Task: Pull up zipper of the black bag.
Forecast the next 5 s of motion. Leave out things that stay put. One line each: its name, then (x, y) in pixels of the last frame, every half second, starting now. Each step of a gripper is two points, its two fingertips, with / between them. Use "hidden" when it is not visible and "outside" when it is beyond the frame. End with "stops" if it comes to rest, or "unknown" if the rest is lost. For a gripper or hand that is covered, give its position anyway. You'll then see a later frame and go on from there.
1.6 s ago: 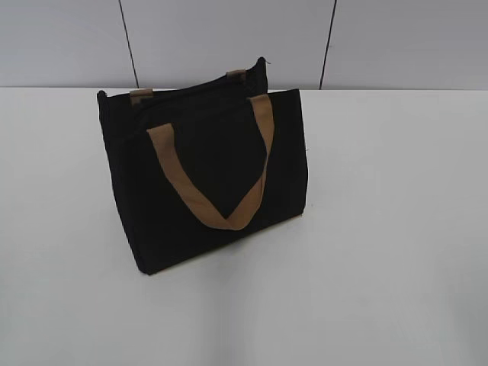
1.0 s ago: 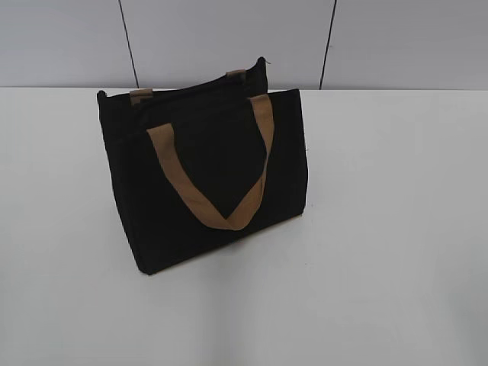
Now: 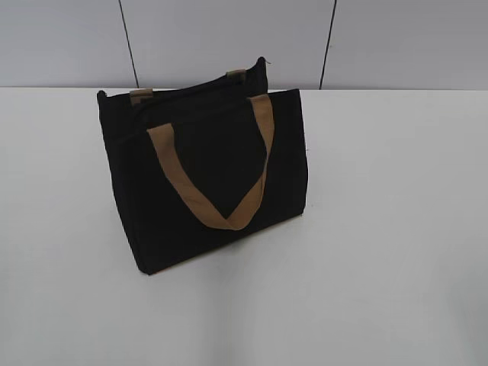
metal zipper pull with ring: hidden hidden hidden hidden hidden hidden hidden hidden (116, 137) (106, 123) (94, 102)
robot's left gripper: outside outside outside/(17, 160) (49, 150)/(73, 169) (93, 184)/(108, 207) (118, 187)/(129, 208) (126, 182)/(137, 203) (129, 178)/(139, 197) (133, 185)/(135, 187) (114, 159)/(115, 160) (93, 135)/(94, 137)
robot's right gripper: outside outside outside outside outside outside outside outside outside (467, 56)/outside (312, 23)/(337, 9)

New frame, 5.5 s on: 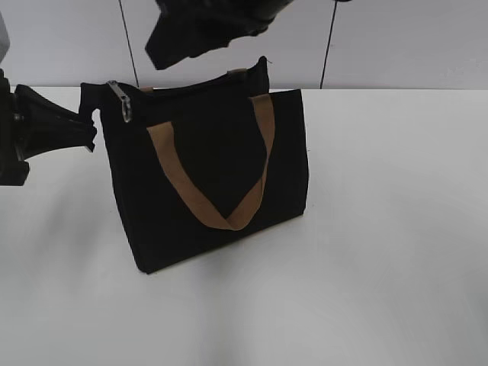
metal zipper pull with ring: (122, 101) (128, 97) (128, 95) (128, 95) (126, 96) (126, 99) (135, 101) (167, 93) (211, 82) (254, 74) (254, 85)
robot's left gripper: (90, 130)/(91, 132) (89, 126)/(90, 128) (88, 126)/(89, 128) (88, 126)/(89, 128) (87, 126)/(88, 128) (87, 126)/(88, 128) (73, 151)/(74, 153) (61, 165)/(61, 167) (58, 163)/(59, 165) (59, 161)/(59, 164) (62, 142)/(79, 168)
robot's right gripper: (154, 59)/(182, 49) (135, 99)/(155, 79) (139, 104)/(153, 79) (141, 111)/(152, 85) (132, 124)/(139, 106) (134, 116)/(134, 116) (159, 102)/(159, 102) (174, 98)/(174, 98) (240, 78)/(240, 78) (285, 72)/(285, 72) (280, 67)/(296, 50)

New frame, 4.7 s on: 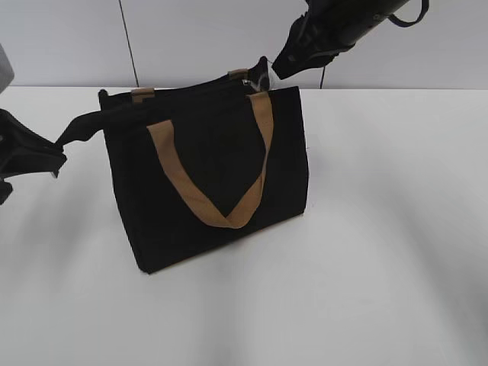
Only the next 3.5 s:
robot's left gripper: (61, 155)/(63, 160) (53, 140)/(73, 169) outside outside outside outside stops
robot's right gripper: (280, 72)/(285, 67) (302, 66)/(316, 46) (415, 46)/(445, 29) outside outside outside stops

